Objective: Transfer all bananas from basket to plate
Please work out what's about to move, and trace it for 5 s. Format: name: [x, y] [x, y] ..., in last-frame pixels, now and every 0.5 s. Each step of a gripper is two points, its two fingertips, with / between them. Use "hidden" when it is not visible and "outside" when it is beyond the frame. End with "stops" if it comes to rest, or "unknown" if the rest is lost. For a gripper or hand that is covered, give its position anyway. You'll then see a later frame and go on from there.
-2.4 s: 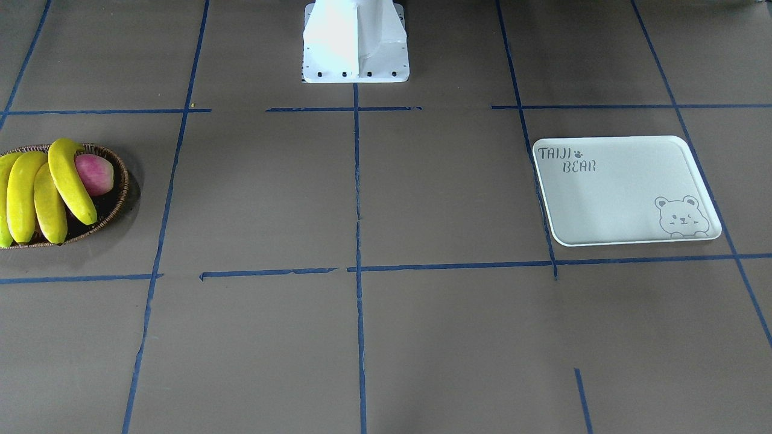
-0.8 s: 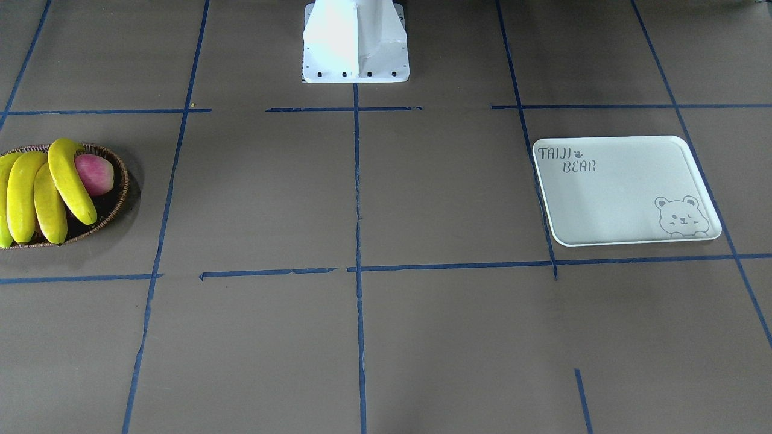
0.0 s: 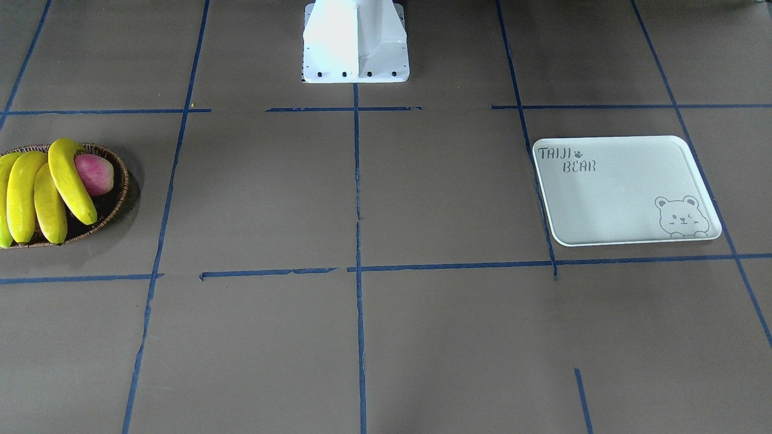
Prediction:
yellow banana: [70, 181] [70, 181] [70, 181] [70, 181] [70, 181] [68, 180] [66, 179] [64, 178] [56, 167] [130, 159] [221, 148]
robot's left gripper: outside outside outside outside outside outside outside outside outside outside [725, 147]/[696, 140]
robot's right gripper: outside outside [19, 135]/outside [54, 139]/[7, 152] [75, 141]/[29, 154] [79, 147]/[33, 159] [73, 153]/[48, 160] [63, 148]/[46, 154] [34, 131]/[15, 138] [137, 130]/[121, 137] [255, 112]/[240, 120]

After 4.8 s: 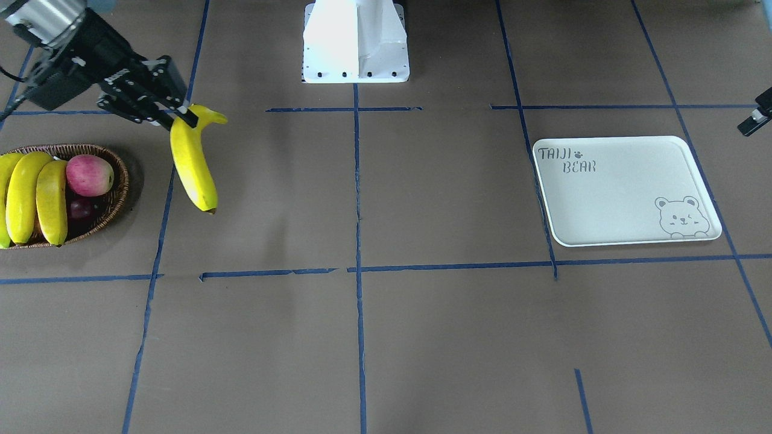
yellow banana: [193, 157] [249, 139] [305, 121] [361, 103] [367, 99] [370, 98] [372, 101] [376, 104] [472, 144] [566, 171] [658, 170]
robot's left gripper: outside/[740, 134] [664, 150]/[636, 142] [529, 143]/[503, 135] [439, 119]/[412, 112] [397, 110]/[368, 104] [372, 106]/[346, 100] [361, 110]/[350, 108] [369, 119]/[359, 118] [441, 168]/[429, 170] [578, 188]/[566, 191] [661, 185]/[648, 189]
robot's right gripper: [201, 123]/[186, 130] [295, 102]/[281, 109] [341, 81]/[327, 90] [363, 68]/[349, 78] [367, 64]/[353, 74] [367, 62]/[353, 73] [369, 60]/[351, 73] [373, 44]/[334, 73] [357, 42]/[319, 71] [345, 53]/[307, 79] [340, 59]/[302, 83]

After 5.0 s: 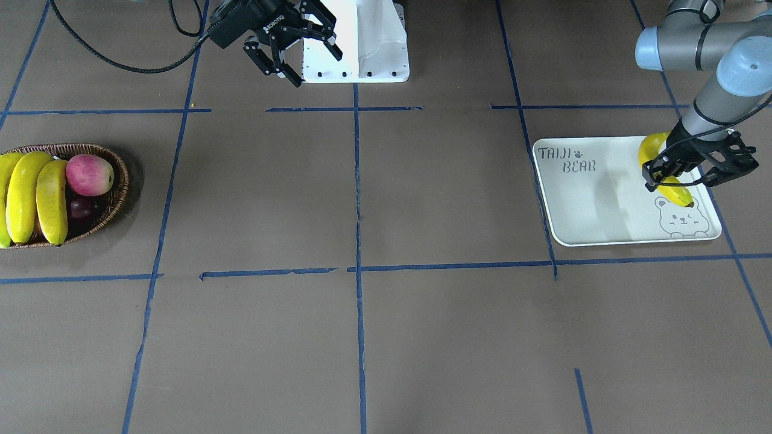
yellow banana: [663, 170] [677, 175] [683, 181] [683, 188] stops
robot's left gripper: [663, 186]/[651, 190] [679, 191]/[667, 196] [695, 194]/[670, 204] [697, 194]/[659, 206] [669, 184]/[632, 192] [612, 174]/[580, 183] [560, 170]/[528, 179] [538, 169]/[506, 177] stops
robot's right gripper: [339, 59]/[302, 83] [339, 60]/[301, 84] [336, 64]/[298, 87] [286, 92]/[243, 111] [167, 119]/[119, 134] [81, 125]/[30, 134] [62, 137]/[13, 141] [55, 150]/[8, 151] [51, 161]/[8, 161] [48, 172]/[11, 172] [45, 174]/[13, 174]

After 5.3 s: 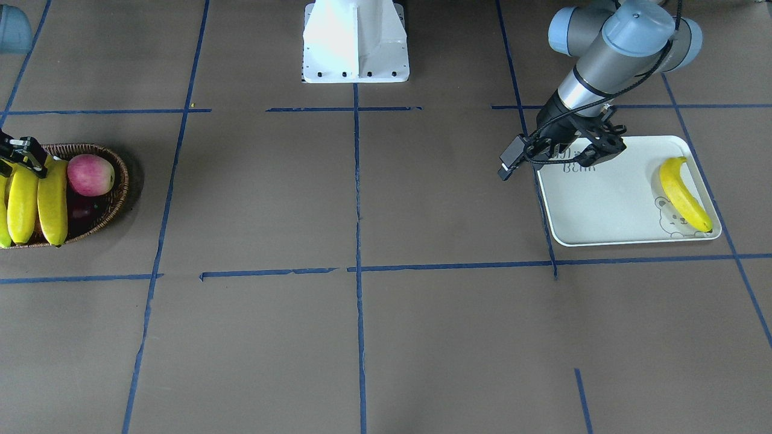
yellow banana: [23, 198] hidden hidden hidden hidden hidden [127, 132] [211, 110] [295, 88] [352, 72] [353, 69]
robot's left gripper: [534, 168]/[502, 177] [533, 168]/[501, 177] [532, 168]/[501, 177] [532, 168]/[501, 177] [532, 169]/[500, 177] [497, 164]/[464, 171] [449, 146]/[417, 150] [433, 132]/[404, 134] [412, 111]/[386, 106] [380, 99]/[351, 93] [370, 94]/[341, 89]
robot's right gripper: [42, 174]/[9, 173] [37, 174]/[8, 174] [28, 175]/[7, 174] outside [4, 153]/outside [47, 128]/[30, 137] [161, 96]/[143, 106] [286, 71]/[270, 81] [341, 54]/[326, 64] [357, 41]/[342, 52] [357, 37]/[343, 49]

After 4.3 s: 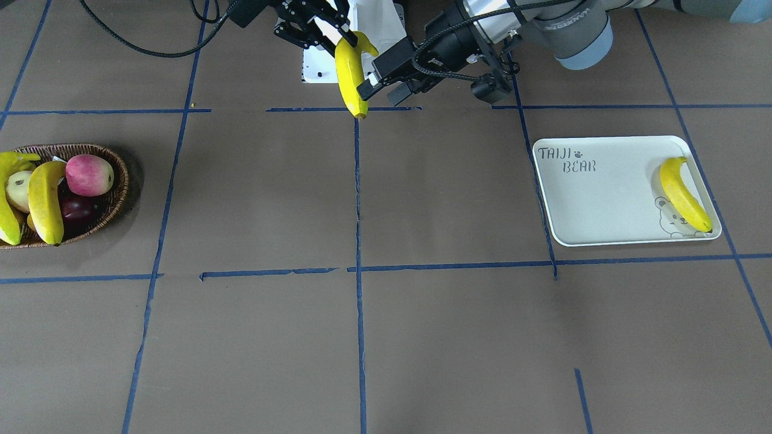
yellow banana: [351, 74] [352, 70] [353, 68] [353, 68] [375, 80] [434, 115] [493, 150] [557, 175] [635, 177] [646, 185] [650, 194]
robot's left gripper: [388, 102]/[360, 95] [373, 96]/[343, 90] [364, 90]/[338, 85] [359, 87]/[338, 82] [355, 87]/[342, 85] [370, 107]/[358, 104] [454, 174]/[440, 176] [579, 194]/[566, 198] [650, 195]/[638, 202] [670, 206]/[658, 214] [679, 200]/[649, 217]
robot's right gripper: [355, 44]/[340, 55] [358, 38]/[343, 49] [357, 37]/[342, 49] [357, 37]/[342, 49] [359, 30]/[336, 49] [356, 17]/[320, 48] [331, 27]/[295, 55] [302, 57]/[264, 77] [291, 73]/[250, 90] [286, 75]/[245, 92] [260, 85]/[217, 100]

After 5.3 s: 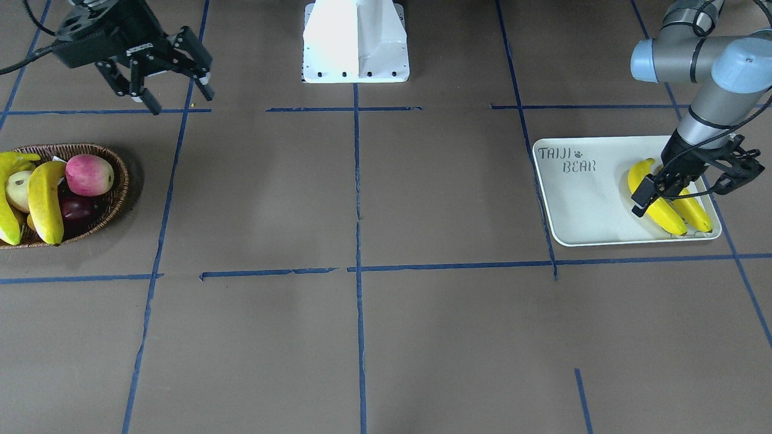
greenish-yellow banana: [6, 195] [6, 195] [6, 195] [6, 195] [6, 195] [6, 195] [4, 197] hidden hidden hidden [276, 156]
robot's left gripper: [669, 200]/[638, 215] [638, 182]/[606, 190] [567, 172]/[537, 178] [538, 167]/[509, 173] [537, 167]/[508, 173] [539, 167]/[510, 174] [540, 167]/[511, 174] [540, 168]/[511, 175] [535, 166]/[506, 172] [490, 155]/[460, 157] [438, 135]/[406, 125]
robot's right gripper: [210, 99]/[162, 112] [61, 108]/[8, 122] [5, 118]/outside outside outside [12, 161]/outside [11, 166]/outside outside outside [108, 162]/[92, 170] [250, 135]/[234, 141]

